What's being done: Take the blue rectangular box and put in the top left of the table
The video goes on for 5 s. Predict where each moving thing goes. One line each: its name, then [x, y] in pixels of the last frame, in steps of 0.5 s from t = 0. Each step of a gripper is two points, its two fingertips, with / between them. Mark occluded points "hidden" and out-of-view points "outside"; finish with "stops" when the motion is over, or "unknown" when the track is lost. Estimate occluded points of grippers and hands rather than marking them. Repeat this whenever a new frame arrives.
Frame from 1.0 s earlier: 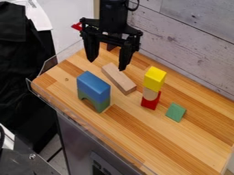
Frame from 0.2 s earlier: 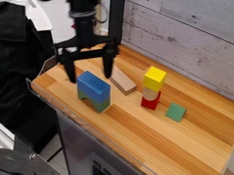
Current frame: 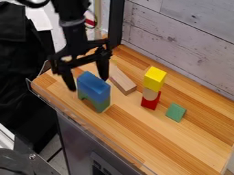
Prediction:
blue rectangular block: [94, 87] [94, 87] [94, 87] [94, 87] [101, 70] [109, 71] [115, 73] [116, 70] stops
black robot gripper: [73, 91]/[105, 80] [82, 94]/[106, 78] [82, 99]/[105, 83] [86, 95]/[103, 83] [94, 77]/[110, 66] [102, 78]/[118, 69] [109, 79]/[124, 71] [111, 76]/[126, 67] [112, 77]/[127, 68] [108, 77]/[131, 68] [102, 54]/[131, 51]

